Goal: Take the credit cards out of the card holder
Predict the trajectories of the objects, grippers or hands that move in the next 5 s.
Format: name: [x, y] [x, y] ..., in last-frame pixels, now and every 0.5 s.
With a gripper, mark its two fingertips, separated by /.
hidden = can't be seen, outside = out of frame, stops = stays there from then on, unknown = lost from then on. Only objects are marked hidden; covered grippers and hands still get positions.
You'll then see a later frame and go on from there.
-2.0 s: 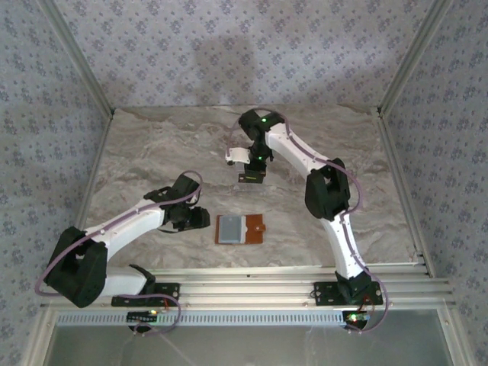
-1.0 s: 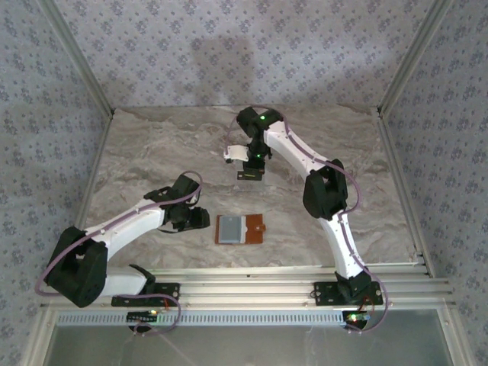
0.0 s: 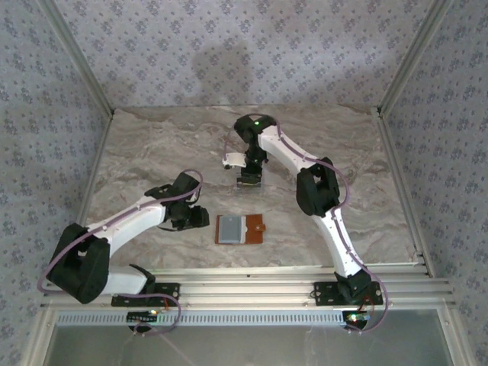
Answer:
robot's left gripper: [193, 225]/[205, 223] [192, 223]/[204, 221] [192, 223]/[205, 221] [192, 223]/[205, 221] [196, 224]/[205, 222] [200, 218]/[207, 216] [194, 216]/[202, 212] [196, 218]/[203, 214] [196, 218]/[203, 214] [203, 219]/[208, 216] [218, 220]/[221, 219]
robot's right gripper: [247, 183]/[247, 179] [245, 174]/[246, 168] [246, 173]/[247, 166] [247, 176]/[247, 169] [247, 165]/[249, 156] [243, 184]/[248, 182] [221, 221]/[228, 219] [225, 228]/[234, 226] [226, 230]/[233, 227] [229, 226]/[231, 226] [231, 226]/[235, 225]

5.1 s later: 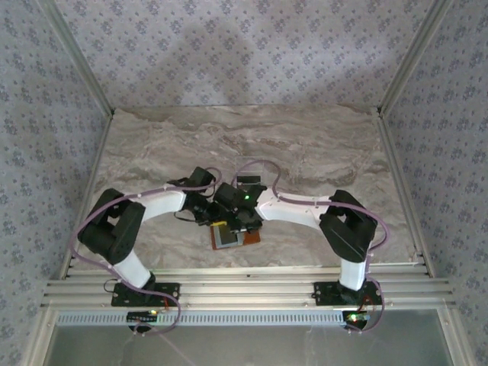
robot's left gripper: [222, 222]/[225, 221] [223, 221]/[226, 220] [218, 218]/[222, 217] [209, 230]/[212, 230] [210, 230]/[214, 229] [217, 220]/[219, 220] [220, 227]/[221, 227] stops
robot's right gripper: [237, 227]/[243, 226] [256, 225]/[265, 223] [248, 219]/[258, 218] [231, 227]/[239, 226] [239, 227]/[246, 228] [239, 221]/[245, 222] [238, 224]/[244, 225] [236, 227]/[240, 228] stops

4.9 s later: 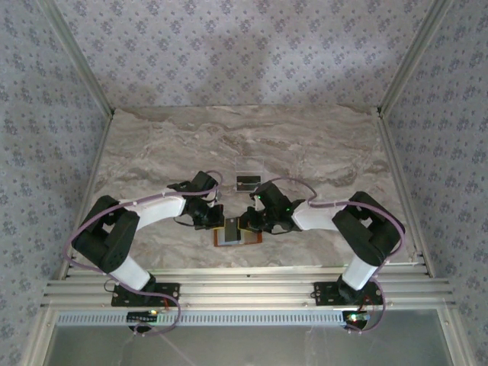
black credit card: [232, 230] [232, 228] [243, 223] [253, 201] [263, 190] [252, 175] [249, 176] [249, 179] [249, 181] hidden hidden
robot's left gripper: [221, 227]/[222, 227] [221, 227]/[221, 227] [218, 226]/[221, 226] [212, 214]/[221, 213] [201, 233]/[206, 232] [207, 238]/[211, 237] [206, 235]/[210, 234] [203, 235]/[208, 234] [204, 233]/[208, 232] [210, 239]/[214, 238] [199, 227]/[202, 225]
robot's right gripper: [239, 226]/[240, 227] [237, 225]/[237, 225] [249, 220]/[250, 220] [257, 196]/[257, 196] [259, 188]/[259, 187] [253, 172]/[253, 172] [248, 171]/[248, 171] [249, 181]/[249, 176] [245, 161]/[248, 151] [243, 175]/[250, 172] [228, 219]/[238, 216]

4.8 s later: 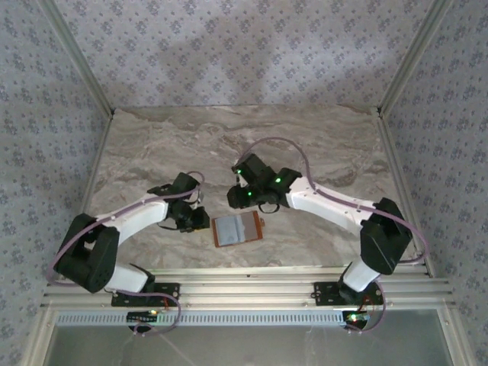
robot's left gripper: [204, 228]/[208, 227] [195, 223]/[199, 222] [193, 226]/[197, 225] [193, 226]/[197, 225] [206, 226]/[209, 225] [216, 231]/[219, 230] [215, 230]/[218, 229] [215, 230]/[218, 229] [210, 229]/[214, 228] [221, 222]/[225, 222] [236, 226]/[240, 225]
robot's right gripper: [232, 200]/[240, 198] [222, 226]/[233, 222] [222, 234]/[234, 229] [226, 232]/[230, 231] [225, 227]/[227, 227] [225, 226]/[228, 226] [250, 223]/[258, 223] [241, 218]/[250, 219] [237, 219]/[245, 220] [258, 218]/[265, 220] [271, 216]/[279, 217]

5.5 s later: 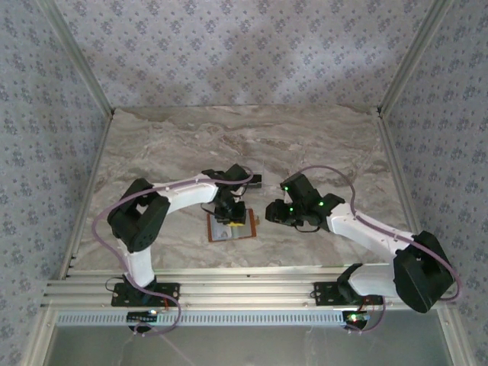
robot's left gripper: [237, 224]/[241, 224] [219, 222]/[223, 221] [212, 231]/[216, 230] [213, 226]/[216, 226] [218, 222]/[221, 221] stops
robot's right gripper: [268, 216]/[275, 217] [240, 215]/[247, 216] [233, 222]/[239, 222] [240, 221]/[246, 222] [236, 217]/[242, 218] [233, 221]/[238, 222] [232, 222]/[237, 223] [232, 223]/[235, 224] stops

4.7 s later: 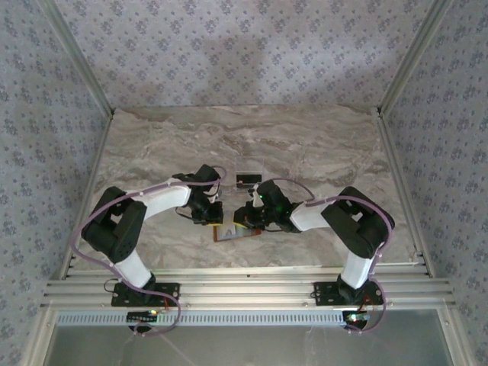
white patterned credit card: [229, 225] [230, 225] [230, 225] [231, 225] [232, 226] [236, 225] [242, 218] [252, 199] [258, 184] [252, 169] [248, 169]
robot's left gripper: [217, 224]/[220, 224] [218, 224]/[220, 224] [218, 225]/[221, 224] [218, 225]/[221, 225] [218, 225]/[220, 225] [217, 225]/[220, 225] [216, 224]/[220, 224] [214, 216]/[219, 216] [204, 220]/[210, 219] [202, 224]/[207, 223] [200, 226]/[204, 226]
robot's right gripper: [232, 220]/[233, 221] [233, 220]/[234, 220] [235, 220]/[235, 220] [241, 220]/[241, 220] [236, 220]/[238, 221] [237, 223]/[237, 223] [251, 217]/[251, 217] [255, 197]/[255, 197] [261, 181]/[261, 181] [255, 168]/[255, 168] [249, 166]/[249, 166]

